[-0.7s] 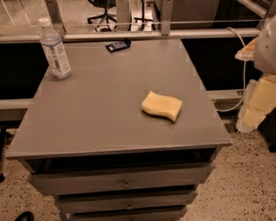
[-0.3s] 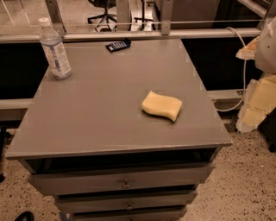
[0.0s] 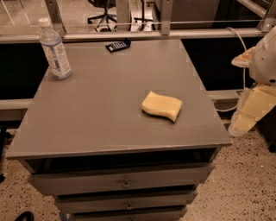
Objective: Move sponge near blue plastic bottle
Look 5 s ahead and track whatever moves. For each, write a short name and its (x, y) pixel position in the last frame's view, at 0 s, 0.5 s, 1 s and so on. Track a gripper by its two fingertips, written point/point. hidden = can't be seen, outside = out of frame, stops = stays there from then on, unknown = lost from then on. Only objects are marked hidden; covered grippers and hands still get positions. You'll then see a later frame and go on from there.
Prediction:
yellow sponge: (162, 106) (162, 106) (162, 106) (162, 106) (159, 103) (156, 97) (158, 88) (154, 86) (144, 78) (125, 67) (107, 62)
robot gripper: (233, 132)/(233, 63) (204, 129)/(210, 69) (184, 129)/(194, 76) (172, 125)/(183, 85) (165, 118)/(173, 90) (164, 109)/(168, 89) (166, 101)/(171, 81) (162, 98)/(167, 78) (151, 90)/(157, 71) (133, 78)/(138, 60) (115, 72)/(120, 55)

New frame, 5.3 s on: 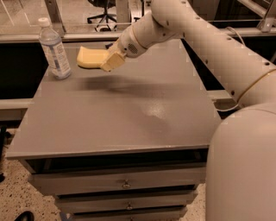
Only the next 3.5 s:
yellow sponge: (94, 59) (86, 62) (80, 65) (80, 68) (79, 72) (82, 75) stops
robot gripper: (103, 68)/(107, 52) (95, 71)/(99, 55) (90, 74)/(93, 58) (88, 77)/(92, 61) (87, 80)/(91, 64) (87, 85)/(95, 57) (96, 84)/(107, 53) (104, 82)/(116, 52)

